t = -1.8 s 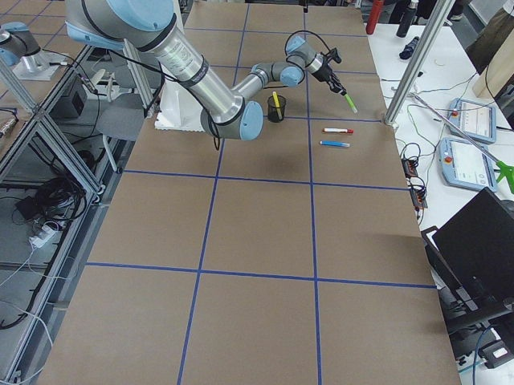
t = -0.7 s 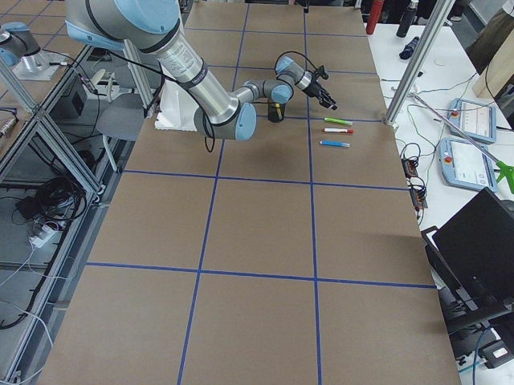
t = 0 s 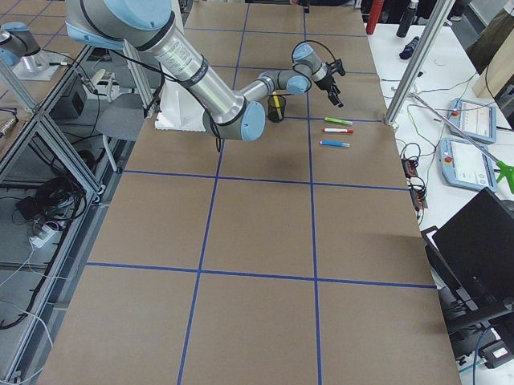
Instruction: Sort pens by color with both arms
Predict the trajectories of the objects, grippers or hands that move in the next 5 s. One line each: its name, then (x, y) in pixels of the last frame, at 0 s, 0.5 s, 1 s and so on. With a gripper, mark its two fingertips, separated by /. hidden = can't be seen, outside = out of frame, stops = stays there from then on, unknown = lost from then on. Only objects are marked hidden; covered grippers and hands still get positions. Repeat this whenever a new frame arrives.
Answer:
robot's left gripper: (315, 2)/(308, 12) (310, 13)/(305, 22) (303, 29)/(297, 38) (297, 47)/(291, 56) (292, 65)/(286, 75) (280, 80)/(273, 88) (276, 87)/(270, 95) (276, 91)/(271, 98) stops
robot's right gripper: (339, 94)/(342, 106) (340, 90)/(343, 102) (342, 103)/(350, 116) (341, 123)/(354, 137) (338, 133)/(353, 148) stops

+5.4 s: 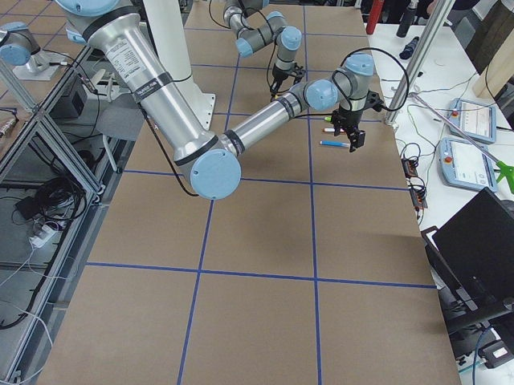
yellow highlighter pen: (279, 106) (281, 93) (283, 79) (301, 72) hidden hidden hidden (339, 112) hidden hidden hidden
robot's left gripper: (275, 92)/(273, 95) (273, 84)/(271, 86) (274, 64)/(273, 66) (292, 59)/(291, 62) (321, 73)/(321, 75) (339, 88)/(339, 90) (335, 100)/(335, 102) (331, 100)/(330, 106) (330, 90)/(329, 100) (320, 62)/(318, 73) (315, 19)/(310, 31)
robot's right gripper: (337, 136)/(351, 151) (337, 136)/(351, 151) (337, 136)/(352, 150) (338, 135)/(352, 150) (338, 135)/(352, 149) (338, 135)/(352, 150) (338, 135)/(352, 150) (338, 135)/(352, 150) (339, 136)/(353, 151) (347, 150)/(361, 167) (343, 189)/(359, 211)

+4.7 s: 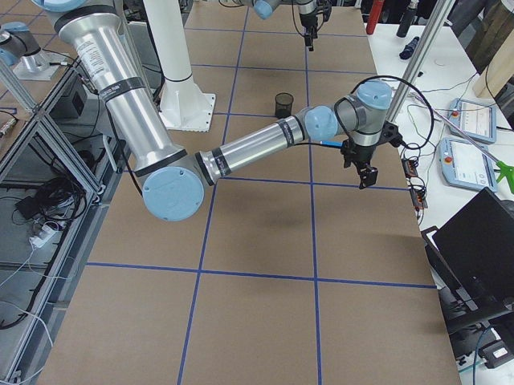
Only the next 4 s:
robot's left gripper: (316, 43)/(313, 54) (316, 4)/(310, 14) outside outside outside stops
robot's right gripper: (347, 164)/(362, 183) (338, 208)/(353, 232) (314, 247)/(326, 276) (296, 268)/(307, 297) (286, 277)/(297, 307) (283, 277)/(294, 307) (287, 269)/(294, 300) stops

